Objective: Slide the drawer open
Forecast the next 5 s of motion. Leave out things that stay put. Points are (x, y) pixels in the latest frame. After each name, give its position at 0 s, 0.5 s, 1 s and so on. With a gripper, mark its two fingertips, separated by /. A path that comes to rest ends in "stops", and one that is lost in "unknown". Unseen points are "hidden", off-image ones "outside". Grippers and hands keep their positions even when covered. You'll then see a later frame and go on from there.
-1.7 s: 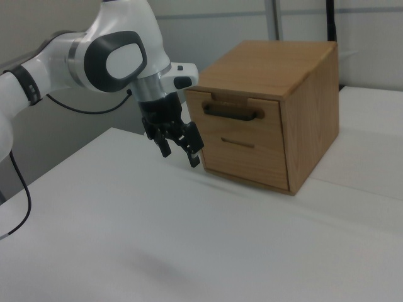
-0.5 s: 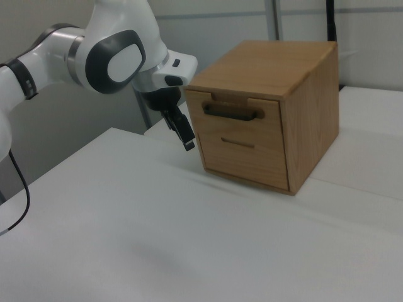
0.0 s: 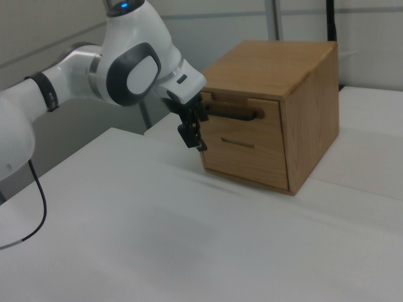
wooden drawer with black handle: (253, 104) (253, 104) (252, 105) (252, 105) (251, 106) (247, 110) (238, 120) (229, 129) (219, 140) (216, 144) (214, 146)
gripper: (204, 149)/(206, 122) (211, 147)/(217, 118) (221, 133)/(223, 104) (226, 134)/(228, 109) (231, 127)/(231, 117) (232, 127)/(232, 122) (221, 137)/(222, 132) (204, 153)/(206, 148) (190, 167)/(192, 162) (180, 174)/(182, 170) (173, 176)/(178, 164)

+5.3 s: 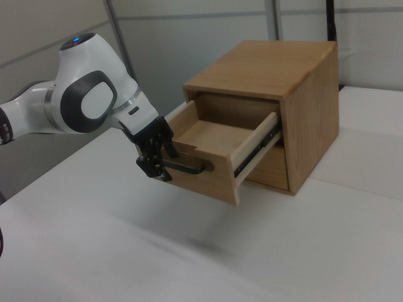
gripper: (169, 179)/(176, 158) (163, 179)/(162, 156) (166, 175)/(148, 164) (161, 179)/(136, 172) (156, 179)/(129, 173) (154, 181)/(128, 175) (153, 181)/(127, 175) (153, 181)/(127, 175) (153, 181)/(127, 175) (153, 177)/(126, 171) (151, 176)/(125, 171)

